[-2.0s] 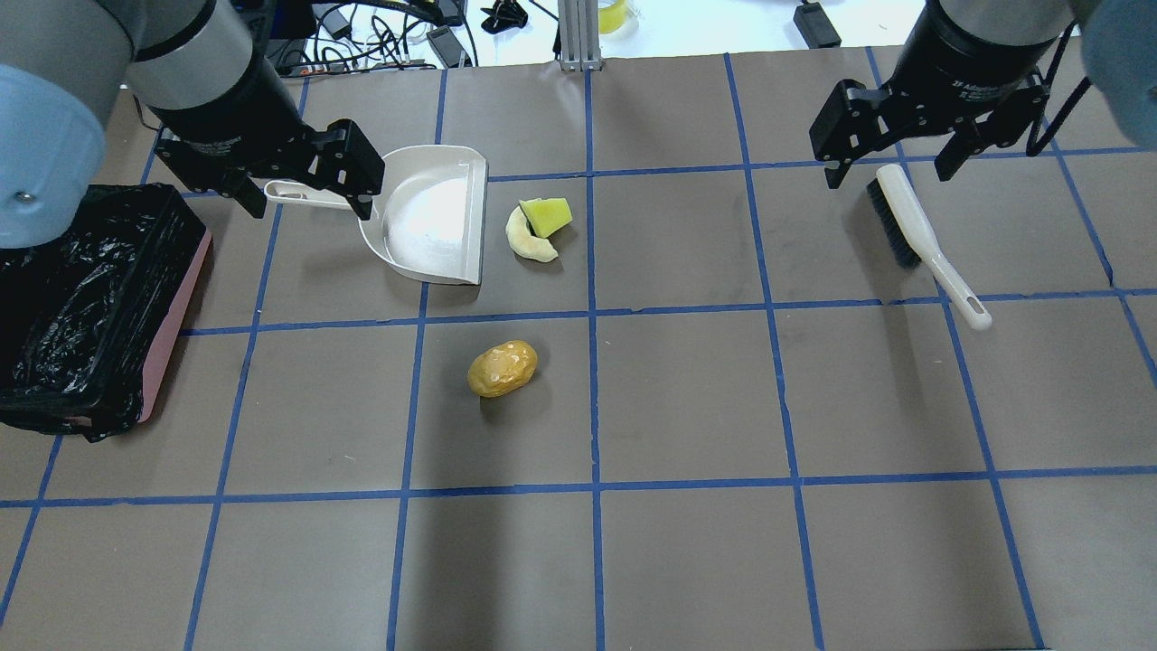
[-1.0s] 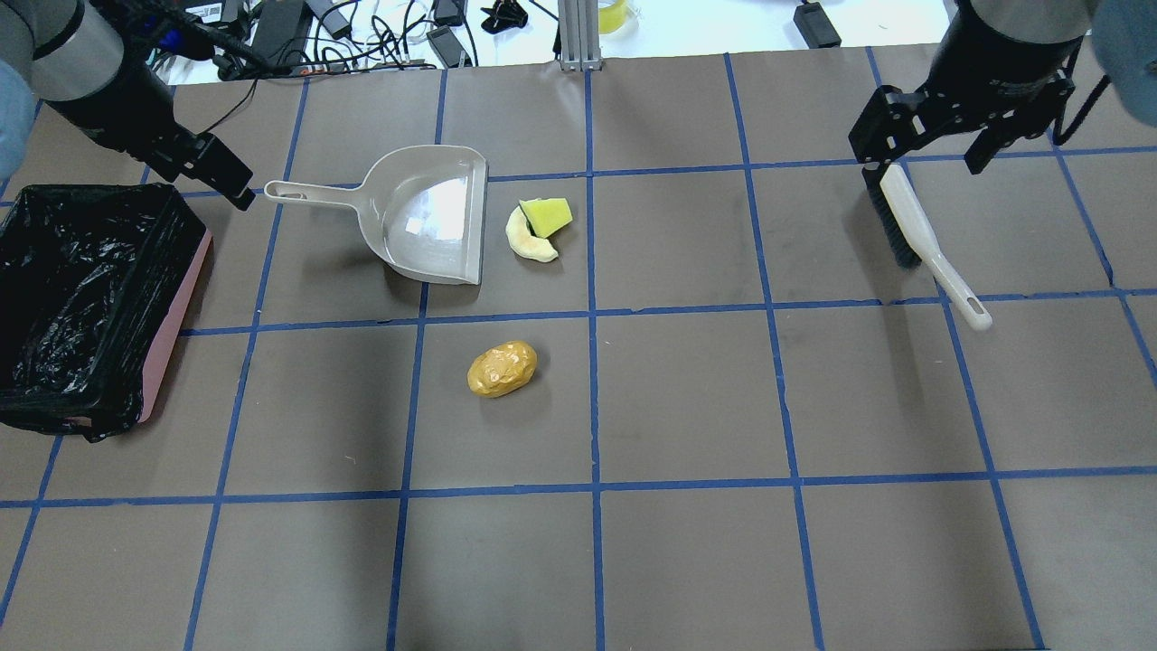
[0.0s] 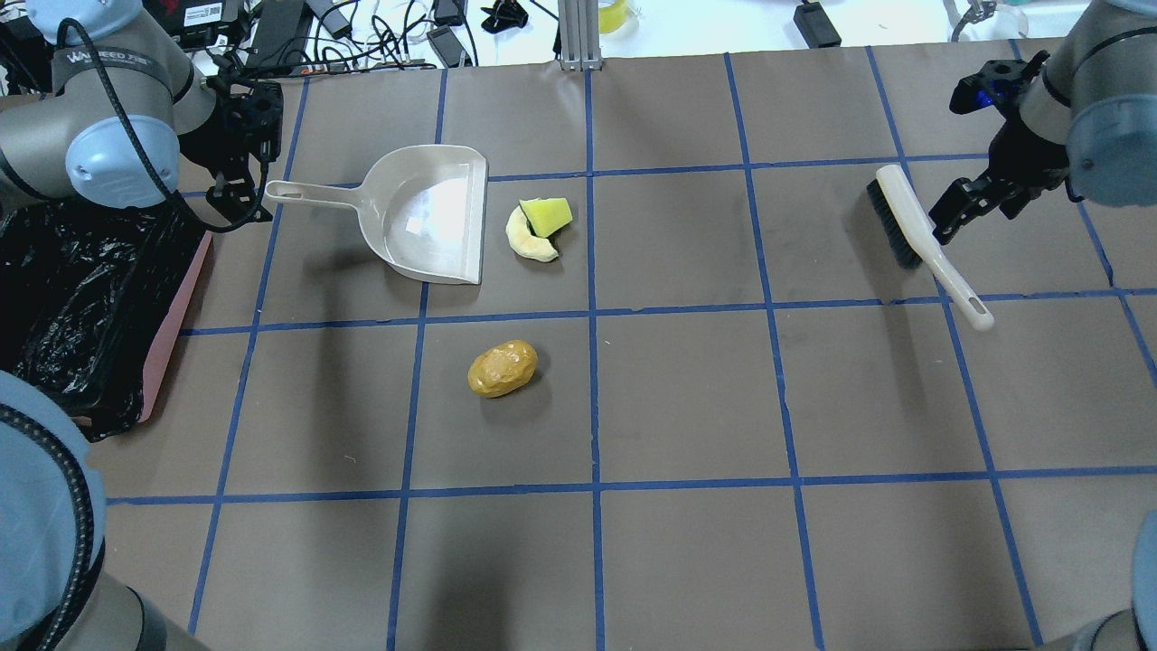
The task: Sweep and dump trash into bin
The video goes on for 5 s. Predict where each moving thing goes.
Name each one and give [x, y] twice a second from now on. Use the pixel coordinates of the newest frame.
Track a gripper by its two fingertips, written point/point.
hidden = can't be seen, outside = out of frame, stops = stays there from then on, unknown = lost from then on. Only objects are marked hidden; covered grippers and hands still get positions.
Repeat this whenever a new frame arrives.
white brush with black bristles: [922, 240] [922, 240] [922, 240] [922, 240] [922, 241] [918, 244] [899, 241] [837, 225] [742, 230] [638, 248] [565, 251]
robot's left gripper: [270, 164]/[268, 218] [307, 162]/[299, 214] [332, 169]/[325, 219] [350, 185]/[344, 232] [367, 206]/[363, 250] [371, 218]/[368, 252] [368, 230]/[368, 236] [368, 231]/[368, 236] [370, 233]/[370, 238] stops
robot's right gripper: [939, 239]/[1002, 217] [935, 268]/[994, 245] [930, 287]/[988, 267] [926, 298]/[981, 282] [930, 301]/[973, 288] [938, 302]/[962, 295] [946, 297]/[965, 294] [862, 281]/[882, 278] [742, 287]/[761, 285] [630, 306]/[649, 305] [560, 311]/[579, 312]

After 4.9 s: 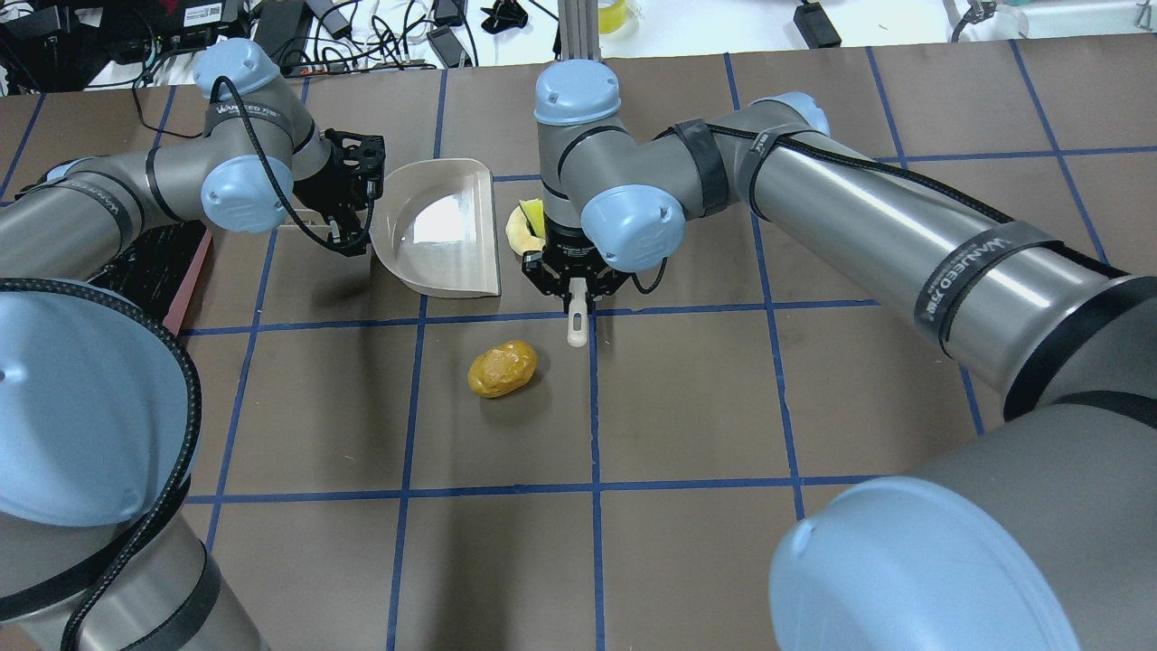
beige dustpan: [425, 226] [425, 226] [424, 228] [419, 233] [401, 248] [382, 263] [369, 299] [369, 329] [374, 342] [374, 344] [367, 337]
white brush with black bristles: [575, 251] [530, 251] [486, 248] [462, 251] [511, 286] [560, 320] [559, 377] [551, 403] [519, 390] [445, 377] [397, 364]
yellow sponge piece: [544, 215] [504, 217] hidden hidden hidden [398, 262] [390, 293] [392, 324] [399, 335] hidden hidden
pale curved peel piece: [526, 239] [491, 235] hidden hidden hidden [372, 275] [366, 306] [367, 336] [373, 348] hidden hidden
robot's left gripper: [373, 240]/[373, 245] [373, 240]/[373, 245] [374, 243]/[373, 248] [373, 243]/[372, 249] [345, 247]/[344, 252] [315, 255]/[314, 260] [306, 295]/[304, 300] [306, 326]/[305, 332] [313, 340]/[311, 346] stops
robot's right gripper: [569, 309]/[588, 310] [522, 309]/[540, 311] [438, 306]/[456, 310] [444, 294]/[463, 298] [531, 289]/[550, 292] [563, 356]/[583, 360] [541, 434]/[561, 438] [528, 460]/[548, 464] [491, 445]/[510, 450] [406, 425]/[425, 433] [347, 411]/[366, 421]

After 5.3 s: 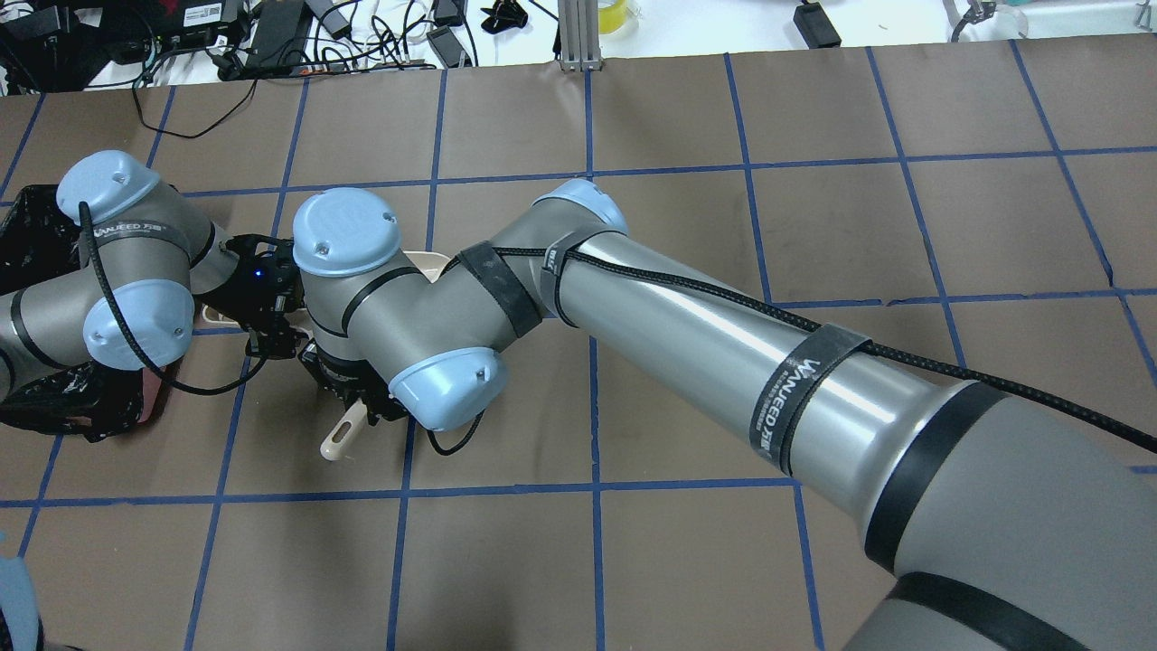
beige dustpan: [358, 329] [310, 296] [262, 263] [203, 238] [100, 244] [17, 253] [7, 284] hidden hidden [18, 219] [104, 159]
white brush with black bristles: [387, 354] [543, 283] [700, 211] [833, 158] [877, 179] [913, 198] [925, 210] [927, 216] stops
yellow sponge piece: hidden hidden hidden [219, 222] hidden hidden hidden hidden [95, 292] stops
pale curved peel piece: hidden hidden hidden [191, 255] [84, 263] [4, 269] hidden hidden [115, 285] [119, 275] [119, 273]
orange-yellow potato: hidden hidden hidden [232, 216] [109, 221] [16, 224] hidden hidden hidden hidden hidden
robot's left gripper: [315, 335]/[313, 341] [310, 327]/[309, 333] [270, 307]/[270, 313] [135, 264]/[134, 270] outside outside outside outside outside outside [3, 161]/[2, 168]
robot's right gripper: [355, 409]/[373, 418] [443, 371]/[462, 379] [648, 265]/[671, 270] [856, 218]/[880, 219] [913, 244]/[934, 245] [912, 256]/[931, 256] [935, 265]/[954, 265] [933, 271]/[952, 270] [930, 276]/[949, 276] [926, 277]/[945, 277] [918, 271]/[953, 271]

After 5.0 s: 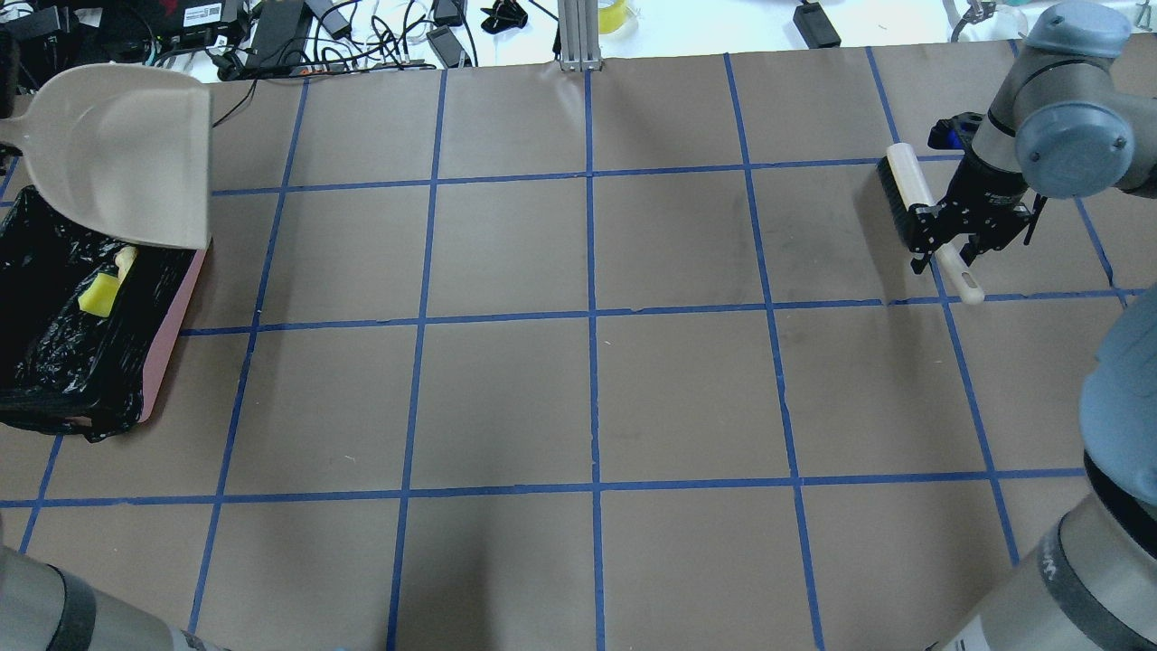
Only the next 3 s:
beige dustpan: [112, 154] [281, 148] [384, 187] [401, 209] [412, 223] stops
robot's left gripper: [19, 156]/[18, 163] [219, 158]/[219, 164] [325, 192]/[325, 198] [353, 216]/[352, 221] [354, 221]/[353, 228] [340, 195]/[335, 235] [322, 181]/[334, 222]
robot's right gripper: [918, 271]/[954, 271] [913, 259]/[980, 257] [936, 223]/[1008, 220] [1004, 122]/[1102, 112] [883, 134]/[985, 129] [828, 156]/[924, 152] [803, 172]/[896, 171]

